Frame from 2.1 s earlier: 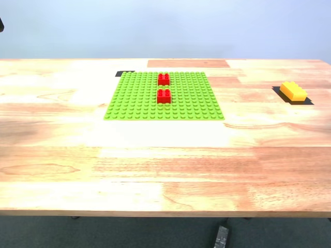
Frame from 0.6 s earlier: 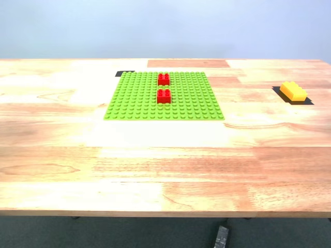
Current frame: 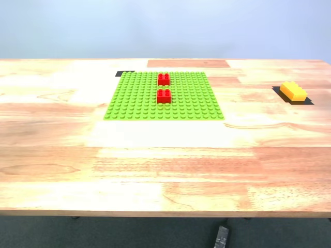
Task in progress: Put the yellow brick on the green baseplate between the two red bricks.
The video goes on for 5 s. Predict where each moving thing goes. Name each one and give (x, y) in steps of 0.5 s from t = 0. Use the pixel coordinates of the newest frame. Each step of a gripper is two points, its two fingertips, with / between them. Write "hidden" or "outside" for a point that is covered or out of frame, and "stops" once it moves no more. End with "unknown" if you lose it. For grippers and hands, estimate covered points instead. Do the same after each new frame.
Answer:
yellow brick: (293, 91) (293, 91) (293, 91) (293, 91) (293, 91) (293, 91) (292, 82) (262, 75) (224, 69) (190, 66) (172, 72)
right gripper: outside (322, 31)/(330, 31) (295, 65)/(312, 64) (287, 83)/(305, 82) (287, 90)/(305, 87) (286, 98)/(303, 91) (286, 87)/(301, 81) (258, 80)/(269, 74) (224, 76)/(229, 70) (192, 73)/(193, 67) (174, 80)/(174, 73)

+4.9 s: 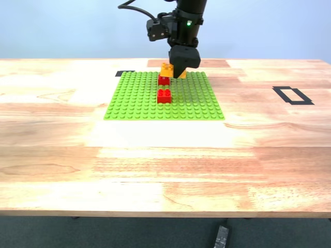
yellow brick: (173, 71) (167, 79) (165, 83) (164, 86) stops
right gripper: (175, 78)/(176, 72) (169, 86)/(169, 79) (168, 90)/(168, 83) (167, 93)/(167, 85) (166, 92)/(166, 83) (165, 81)/(165, 75) (163, 78)/(163, 75) (163, 84)/(163, 82) (171, 55)/(179, 54) (180, 25)/(195, 25) (185, 8)/(204, 8)

